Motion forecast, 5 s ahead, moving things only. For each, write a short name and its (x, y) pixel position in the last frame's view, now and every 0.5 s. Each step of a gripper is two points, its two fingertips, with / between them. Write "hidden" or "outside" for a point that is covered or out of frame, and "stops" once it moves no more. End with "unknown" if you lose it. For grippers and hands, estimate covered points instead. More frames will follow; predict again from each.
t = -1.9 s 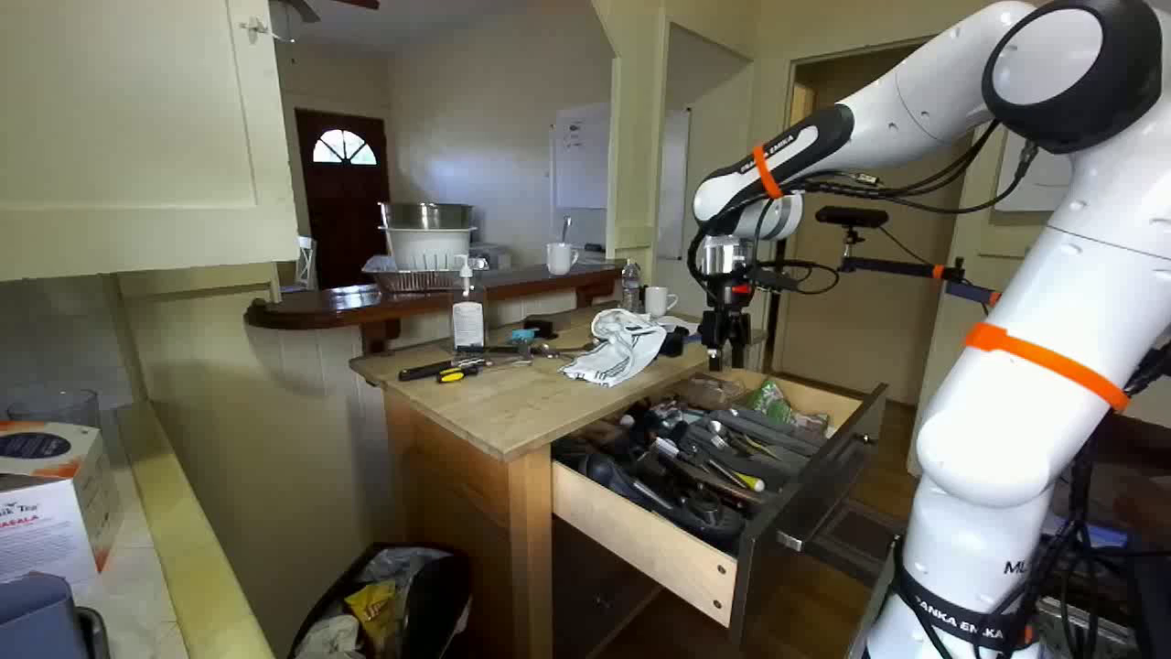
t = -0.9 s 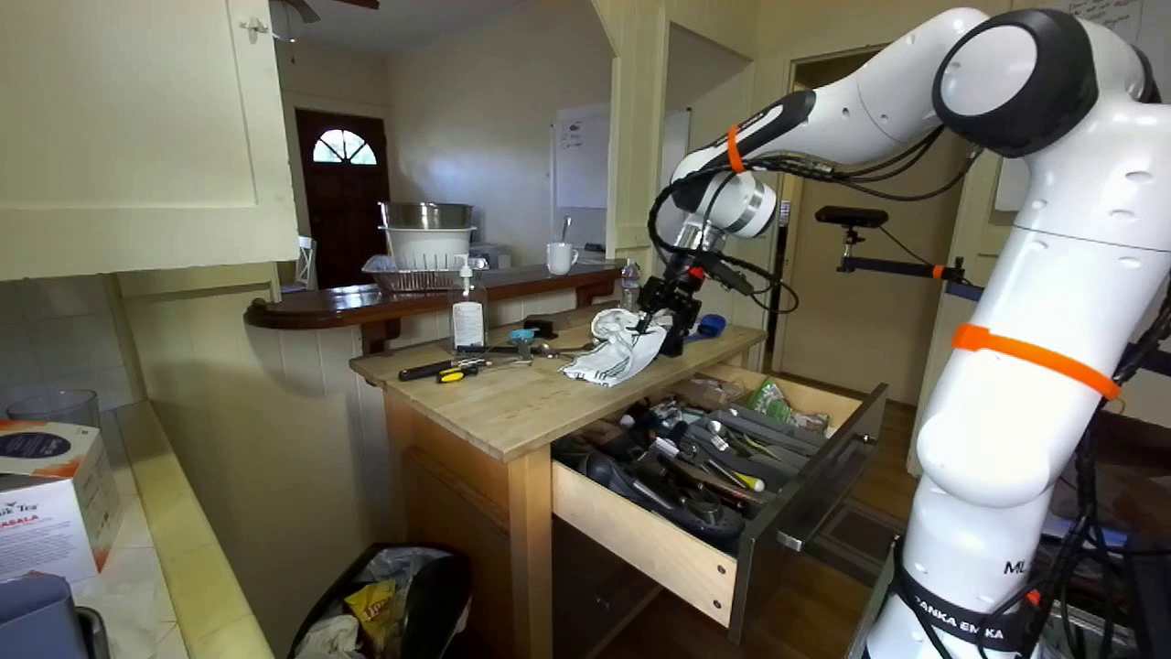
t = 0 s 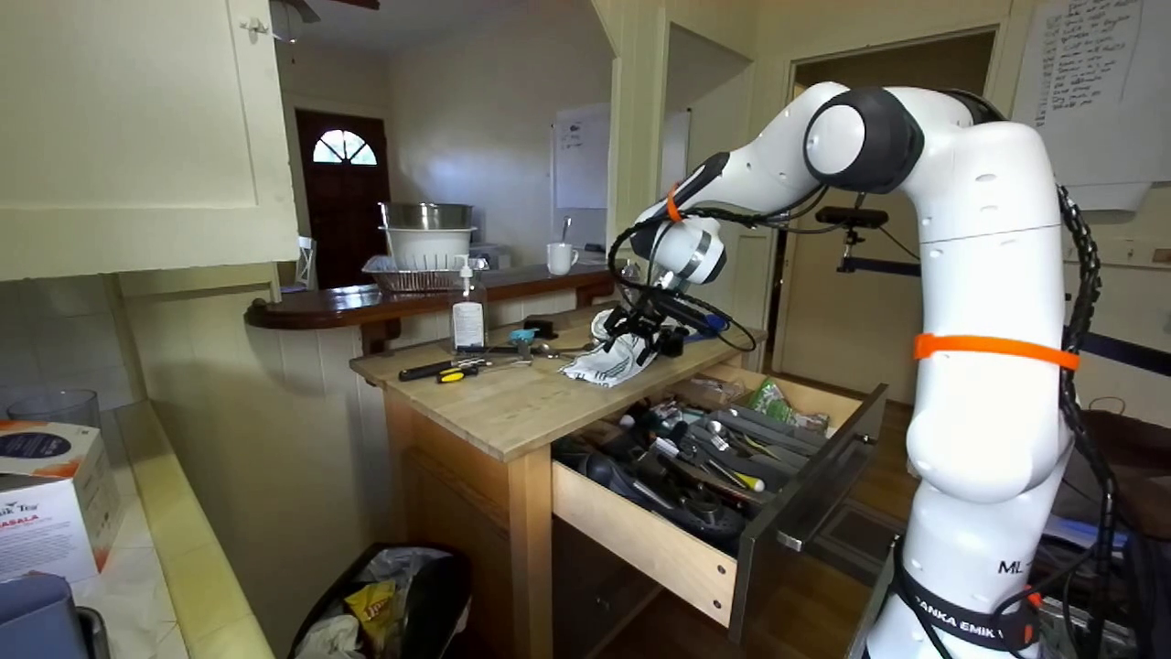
white striped dish towel: (618, 348) (618, 348) (618, 348) (617, 348) (616, 348) (614, 348) (607, 344) (593, 346) (576, 356) stops
gripper: (638, 365)/(607, 353) (633, 366)/(602, 354) (630, 368)/(602, 355) (623, 370)/(606, 362) (621, 369)/(610, 364) (618, 366)/(617, 366) (595, 320)/(594, 320) (539, 287)/(538, 287) (531, 331)/(527, 331) (557, 340)/(539, 338) (623, 352)/(596, 352)

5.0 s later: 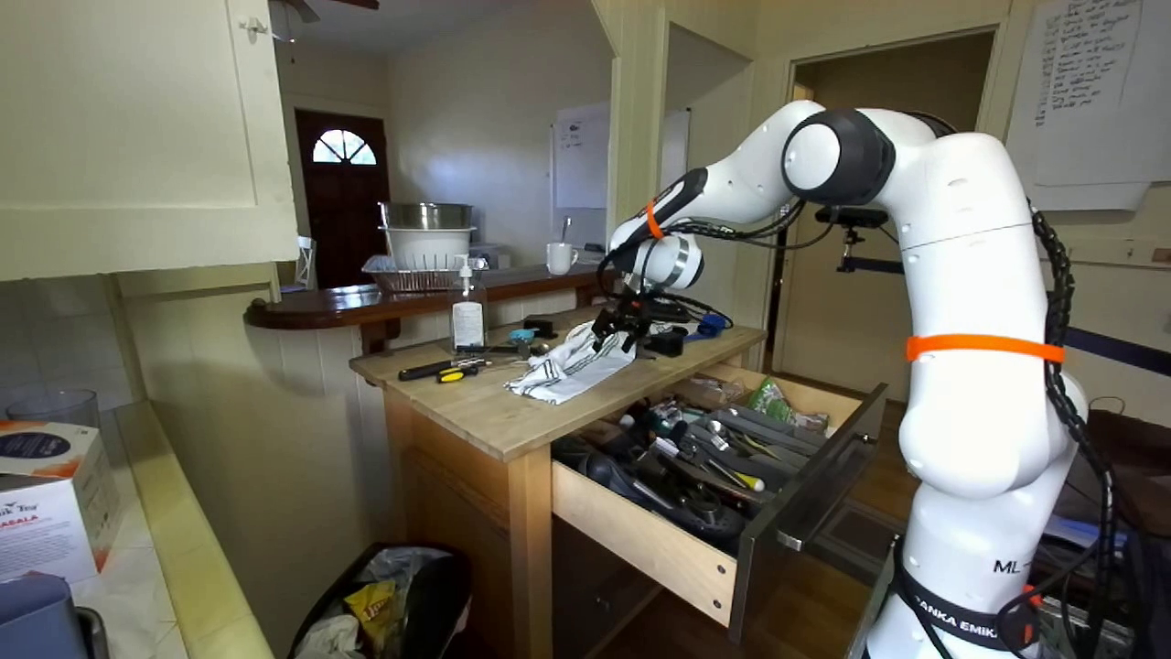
white striped dish towel: (580, 361) (580, 361) (580, 361) (582, 360) (591, 360) (605, 363) (618, 365) stops
gripper: (623, 352)/(596, 352) (611, 364)/(585, 367) (596, 371)/(577, 377) (594, 377)/(583, 382) (613, 379)/(611, 380) (648, 381)/(646, 381) (661, 381)/(655, 382) (673, 384)/(648, 385) (682, 368)/(649, 366) (655, 375)/(622, 359) (649, 385)/(617, 367)

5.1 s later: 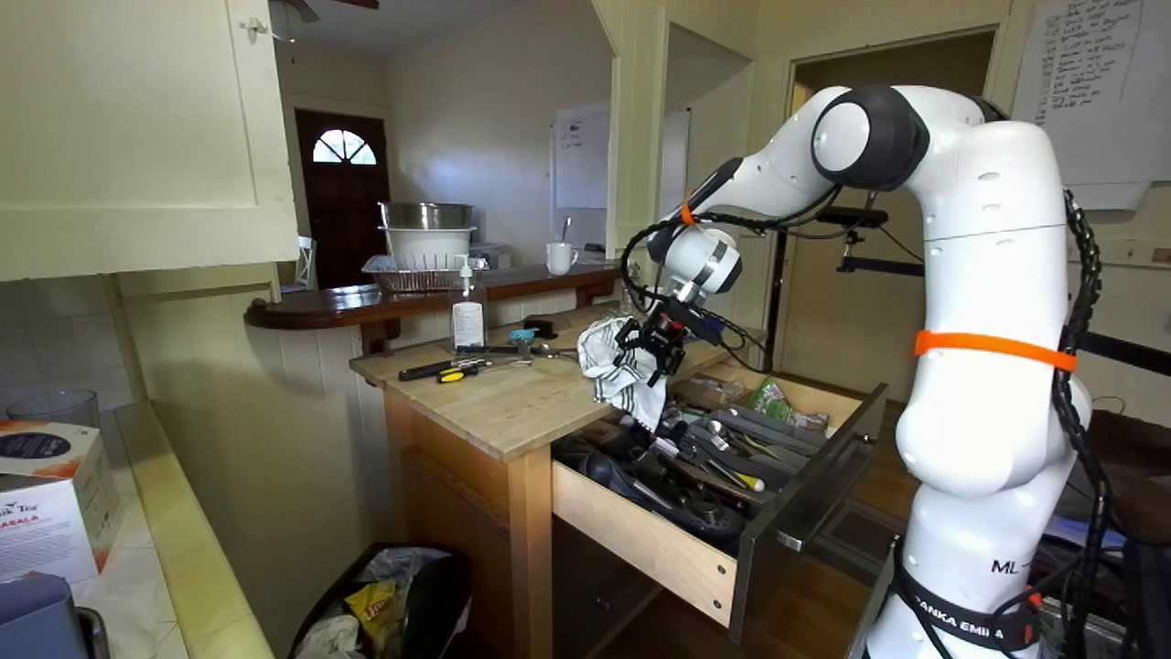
white striped dish towel: (624, 368) (624, 368) (624, 369) (622, 372) (616, 373) (606, 373) (593, 371) (581, 370) (575, 370) stops
gripper: (649, 387)/(617, 369) (629, 381)/(611, 370) (608, 367)/(607, 366) (584, 361)/(583, 361) (565, 369)/(563, 369) (547, 375)/(547, 376) (525, 373)/(525, 374) (511, 363)/(506, 372) (528, 337)/(508, 346) (601, 335)/(575, 343) (606, 355)/(575, 363)

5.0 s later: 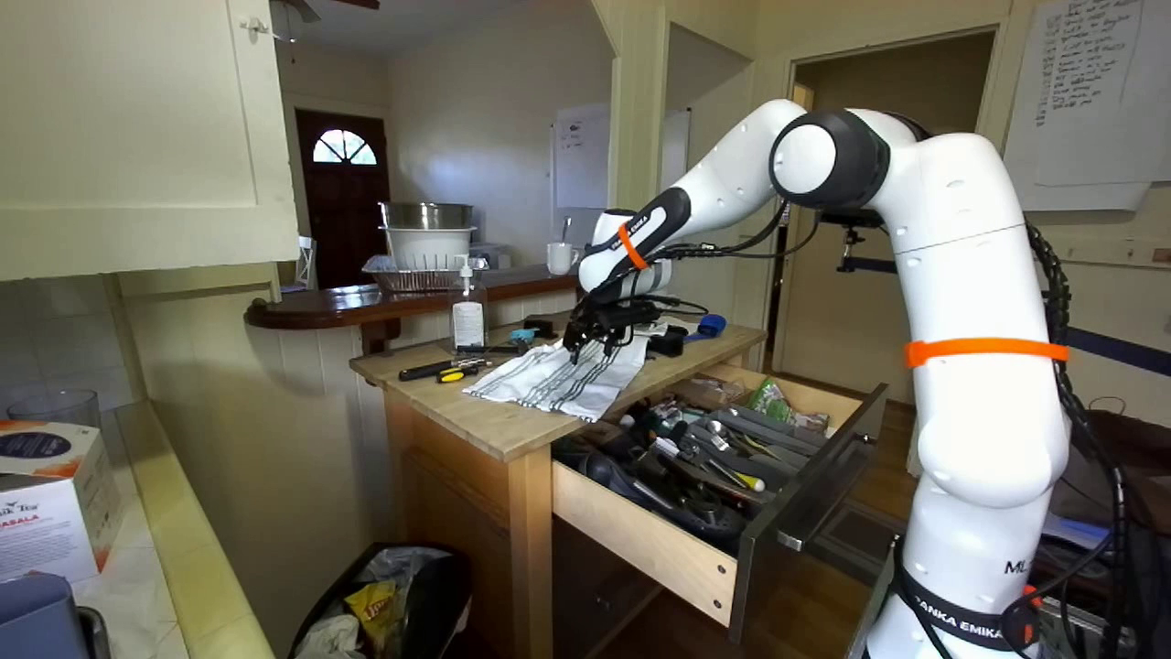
gripper: (606, 355)/(575, 363) (603, 355)/(573, 363) (590, 359)/(559, 371) (585, 369)/(554, 384) (584, 385)/(554, 402) (581, 387)/(553, 407) (568, 391)/(550, 410) (559, 393)/(547, 407) (556, 389)/(548, 398) (563, 390)/(560, 392) (601, 371)/(598, 373)

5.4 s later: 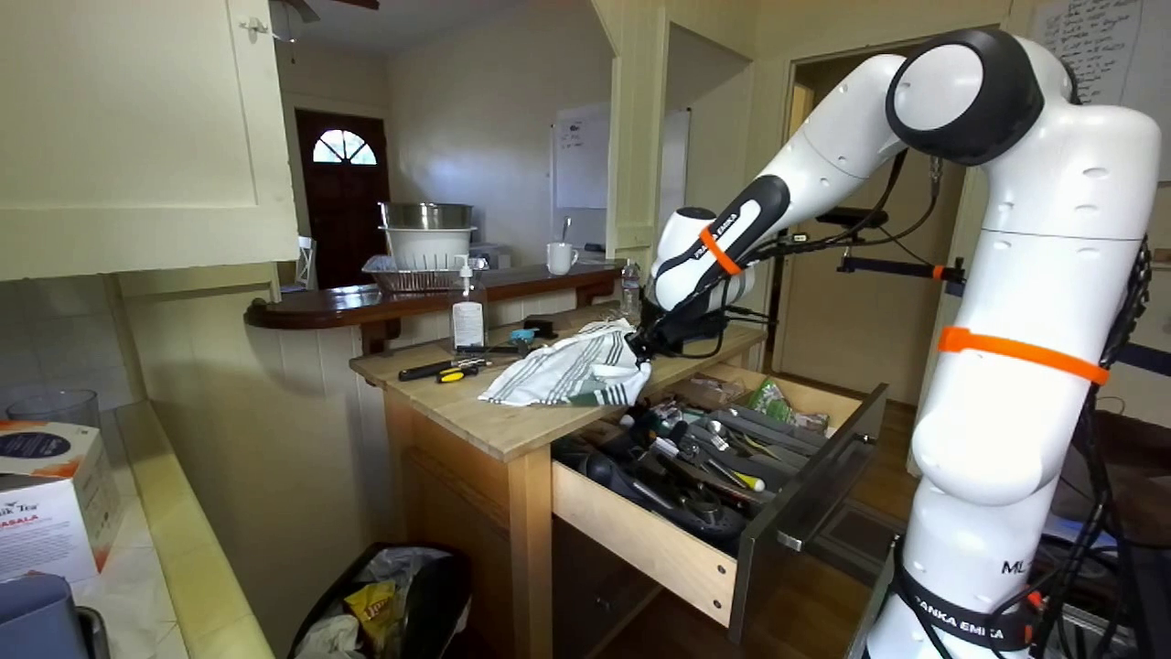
gripper: (642, 366)/(639, 367) (659, 395)/(655, 395) (663, 421)/(651, 418) (649, 368)/(618, 361) (604, 331)/(574, 331) (586, 327)/(556, 328) (584, 334)/(554, 335) (580, 344)/(553, 345) (579, 358)/(560, 359) (572, 362)/(556, 365) (557, 369)/(543, 374)

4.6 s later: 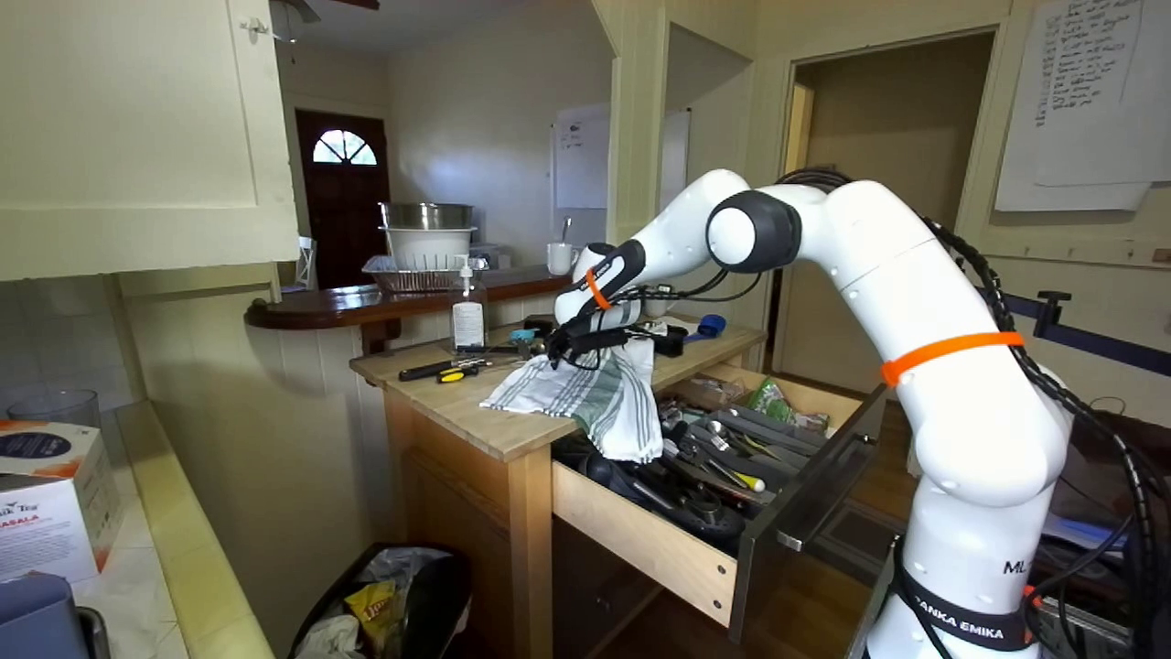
white striped dish towel: (589, 384) (588, 387) (587, 388) (587, 388) (587, 388) (581, 391) (557, 398) (537, 402) stops
gripper: (570, 364)/(554, 368) (550, 371)/(536, 376) (521, 370)/(510, 374) (545, 354)/(532, 358) (551, 376)/(540, 380) (539, 379)/(528, 382) (507, 386)/(497, 390) (484, 389)/(474, 394) (512, 360)/(491, 367) (545, 355)/(528, 358) (560, 363)/(541, 367)

